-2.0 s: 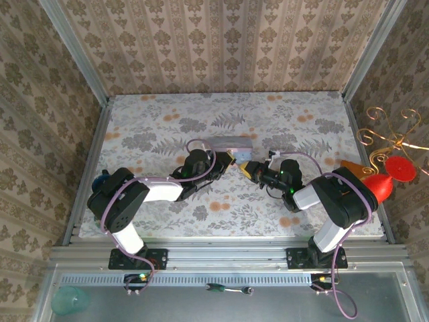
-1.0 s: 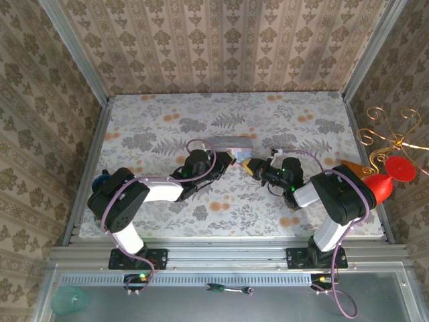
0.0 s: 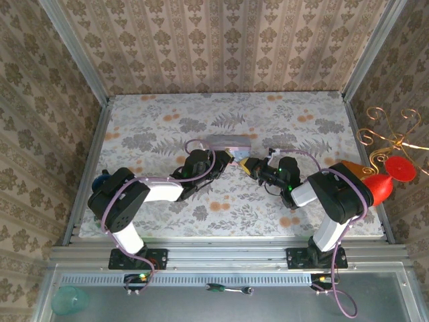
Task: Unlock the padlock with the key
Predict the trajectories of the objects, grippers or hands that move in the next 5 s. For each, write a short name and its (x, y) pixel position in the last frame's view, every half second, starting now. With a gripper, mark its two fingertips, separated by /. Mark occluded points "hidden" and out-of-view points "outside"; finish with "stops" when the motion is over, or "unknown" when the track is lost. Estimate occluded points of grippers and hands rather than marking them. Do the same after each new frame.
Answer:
light blue tin box: (229, 148) (228, 148) (227, 149) (228, 149) (230, 148) (232, 148) (234, 149) (231, 149) (225, 151) (219, 154) (217, 157)
small black padlock: (232, 160) (231, 161) (230, 165) (232, 165) (233, 165) (235, 164) (235, 163) (232, 162) (224, 165) (216, 168) (212, 175)
small silver key: (237, 162) (236, 163) (236, 168) (237, 167) (238, 166) (239, 165) (239, 165) (236, 165) (227, 169) (219, 173) (214, 181)
robot's left gripper: (231, 158)/(232, 156) (230, 158)/(231, 157) (230, 164)/(231, 163) (232, 164)/(233, 162) (233, 162)/(234, 161) (234, 162)/(235, 160) (236, 161)/(236, 160) (233, 159)/(234, 157) (227, 164)/(229, 163) (213, 166)/(214, 164) (211, 173)/(213, 171)
robot's right gripper: (241, 162)/(241, 163) (239, 163)/(240, 163) (240, 166)/(240, 167) (241, 166)/(241, 166) (242, 164)/(242, 164) (242, 164)/(242, 164) (240, 164)/(241, 164) (237, 161)/(238, 161) (231, 166)/(233, 168) (229, 168)/(233, 170) (227, 186)/(233, 183)

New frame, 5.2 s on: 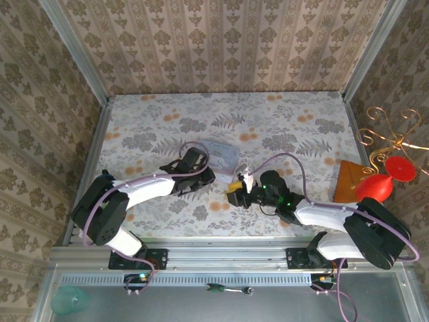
small black padlock: (212, 179) (214, 180) (214, 181) (215, 182) (217, 182) stops
robot's left gripper: (210, 178)/(212, 177) (211, 180)/(213, 179) (211, 181)/(213, 180) (212, 181)/(214, 180) (214, 180)/(216, 179) (217, 180)/(219, 178) stops
robot's right gripper: (225, 193)/(230, 187) (222, 195)/(227, 189) (218, 195)/(223, 189) (217, 192)/(222, 186) (216, 192)/(222, 184) (219, 188)/(223, 183) stops

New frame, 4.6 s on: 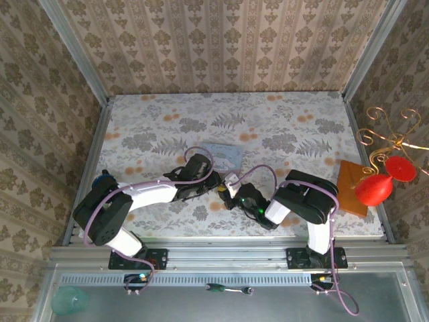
light blue tin box: (221, 161) (223, 161) (223, 161) (222, 160) (222, 159) (222, 158) (223, 158) (224, 157) (223, 156) (221, 154) (221, 152)
robot's left gripper: (217, 181)/(219, 179) (218, 181)/(220, 180) (218, 182)/(220, 181) (218, 181)/(220, 180) (217, 181)/(219, 180) (208, 176)/(215, 172) (210, 180)/(216, 177) (216, 180)/(222, 177) (220, 180)/(226, 178) (201, 167)/(212, 165) (190, 163)/(203, 160)
robot's right gripper: (220, 187)/(222, 186) (221, 188)/(222, 187) (221, 188)/(222, 188) (220, 189)/(221, 188) (219, 189)/(220, 188) (220, 189)/(221, 188) (220, 190)/(220, 189) (224, 189)/(228, 187) (230, 183)/(235, 180) (225, 180)/(230, 177) (229, 164)/(235, 163)

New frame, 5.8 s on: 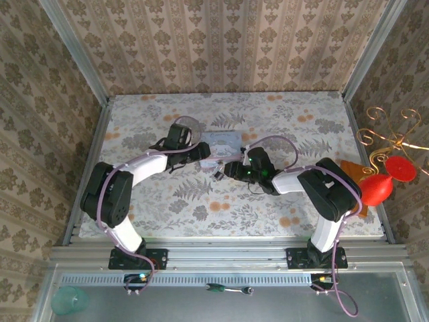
robot's right gripper: (224, 169)/(230, 170) (217, 175)/(225, 175) (216, 175)/(225, 174) (219, 174)/(225, 174) (220, 172)/(222, 172) (218, 169)/(220, 170) (219, 167)/(221, 168) (224, 164)/(228, 166) (227, 166)/(232, 169) (224, 168)/(230, 169) (220, 170)/(227, 170)

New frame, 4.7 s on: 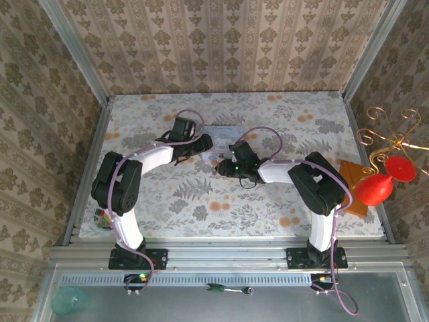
small black padlock: (217, 168) hidden hidden hidden (224, 165) (225, 165) (227, 166) (227, 166) (231, 171) (233, 181) (238, 193)
small silver key: (214, 172) hidden hidden hidden (221, 169) (221, 169) (224, 170) (225, 170) (228, 175) (230, 184) (236, 198)
robot's left gripper: (197, 149)/(210, 144) (198, 149)/(211, 144) (198, 150)/(210, 145) (198, 150)/(210, 145) (199, 150)/(211, 146) (200, 150)/(212, 146) (201, 151)/(213, 146) (200, 153)/(213, 149) (187, 157)/(201, 154) (168, 161)/(185, 161) (159, 169)/(177, 170)
robot's right gripper: (221, 169)/(227, 170) (219, 169)/(227, 170) (217, 168)/(223, 168) (223, 165)/(225, 166) (227, 165)/(228, 165) (228, 165)/(229, 165) (231, 165)/(231, 166) (231, 166)/(232, 166) (234, 170)/(235, 171) (236, 180)/(236, 180) (243, 190)/(244, 190)

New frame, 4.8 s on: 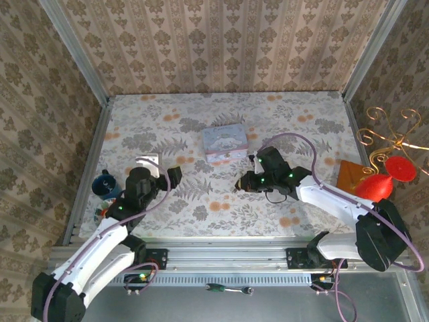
small black padlock: (237, 187) (240, 203) (241, 213) stops
small silver key: (235, 191) (237, 208) (238, 217) stops
robot's left gripper: (159, 165)/(177, 166) (159, 173)/(177, 175) (158, 175)/(176, 176) (153, 176)/(171, 175) (137, 160)/(162, 154) (120, 151)/(145, 147) (128, 154)/(152, 153) (126, 155)/(149, 154) stops
robot's right gripper: (241, 184)/(242, 184) (243, 203)/(243, 203) (241, 213)/(245, 213) (246, 208)/(256, 207) (258, 172)/(272, 168) (274, 164)/(292, 156) (279, 159)/(297, 153) (281, 149)/(303, 145) (283, 151)/(306, 150) stops

